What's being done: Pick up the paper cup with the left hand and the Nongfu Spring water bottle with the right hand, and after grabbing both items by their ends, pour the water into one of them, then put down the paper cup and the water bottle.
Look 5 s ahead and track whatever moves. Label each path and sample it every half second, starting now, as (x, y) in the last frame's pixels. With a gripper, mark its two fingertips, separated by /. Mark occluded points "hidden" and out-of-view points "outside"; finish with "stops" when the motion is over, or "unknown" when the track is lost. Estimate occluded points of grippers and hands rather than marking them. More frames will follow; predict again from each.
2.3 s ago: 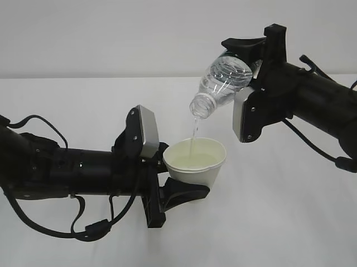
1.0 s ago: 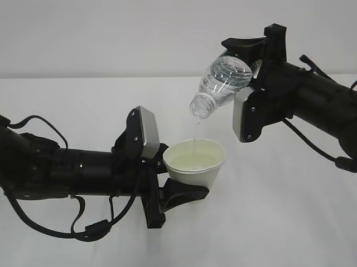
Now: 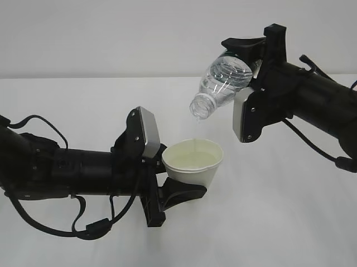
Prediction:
white paper cup: (192, 165) (192, 165) (192, 164) (192, 163) (191, 160) stops
clear water bottle with green label: (227, 80) (227, 79) (227, 79) (228, 76) (230, 71) (237, 58) (250, 40) (263, 31) (276, 30) (287, 35) (294, 42)
robot's left gripper: (195, 169)/(202, 189) (194, 167)/(202, 187) (194, 167)/(202, 187) (194, 168)/(202, 187) (195, 163)/(203, 182) stops
robot's right gripper: (228, 71)/(229, 44) (228, 71)/(229, 44) (228, 70)/(229, 45) (227, 70)/(230, 44) (226, 67)/(231, 41) (229, 56)/(238, 28) (239, 45)/(255, 18) (248, 40)/(268, 16) (258, 39)/(282, 18) (270, 46)/(296, 31) (275, 61)/(300, 52)

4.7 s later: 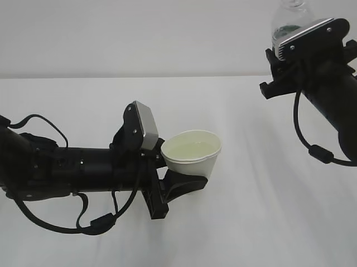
clear water bottle with green label: (291, 38) (295, 45) (292, 66) (288, 85) (285, 101) (289, 112) (288, 110) (286, 109) (284, 107) stops
robot's right gripper: (273, 55)/(298, 41) (274, 65)/(299, 56) (270, 85)/(294, 79) (266, 100)/(288, 96) (263, 113)/(285, 110) (269, 123)/(290, 121) (270, 116)/(291, 114) (267, 118)/(288, 116) (266, 118)/(289, 116) (266, 117)/(294, 114) (268, 119)/(296, 116)

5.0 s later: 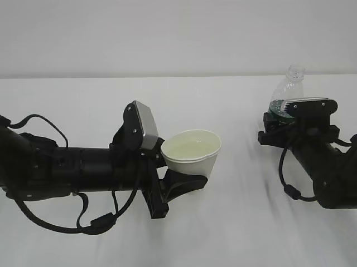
white paper cup: (191, 157) (191, 157) (190, 153) (185, 142) (179, 130) (153, 115) (117, 100) (90, 93) (80, 96) (72, 102) (68, 113)
robot's left gripper: (194, 161)/(203, 179) (194, 161)/(203, 179) (193, 158)/(202, 175) (188, 147)/(199, 162) (181, 134)/(193, 148) (156, 119)/(169, 129) (119, 106)/(133, 113) (93, 99)/(108, 105) (73, 94)/(88, 99) (73, 106)/(88, 110) (69, 118)/(85, 120)
robot's right gripper: (268, 119)/(296, 116) (269, 120)/(298, 117) (273, 124)/(303, 121) (285, 121)/(318, 117) (293, 127)/(326, 122) (295, 136)/(328, 131) (295, 136)/(328, 131) (294, 136)/(327, 132) (295, 128)/(328, 124) (293, 127)/(326, 123) (290, 127)/(323, 123)

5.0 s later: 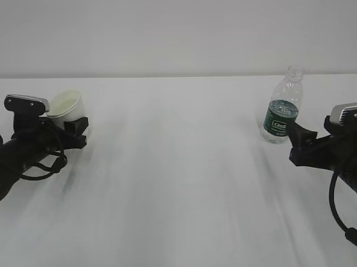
white paper cup: (68, 113) (67, 117) (67, 118) (68, 120) (67, 120) (64, 125) stops
robot's left gripper: (68, 118)/(84, 121) (64, 122)/(80, 123) (66, 123)/(81, 125) (64, 126)/(86, 128) (61, 121)/(83, 123) (54, 125)/(77, 128) (51, 127)/(78, 130) (44, 136)/(72, 139) (34, 129)/(63, 132) (21, 110)/(52, 114) outside/(31, 88)
robot's right gripper: (290, 128)/(323, 123) (288, 128)/(321, 123) (287, 128)/(320, 123) (287, 128)/(319, 123) (287, 127)/(319, 123) (290, 117)/(323, 113) (287, 119)/(320, 114) (287, 121)/(320, 116) (292, 117)/(325, 112) (304, 106)/(340, 102) (320, 99)/outside

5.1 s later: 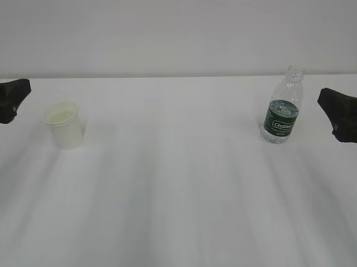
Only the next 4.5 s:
robot's left gripper: outside/(24, 82) outside outside outside outside stops
robot's right gripper: (323, 97)/outside (339, 83)/outside outside outside outside outside stops

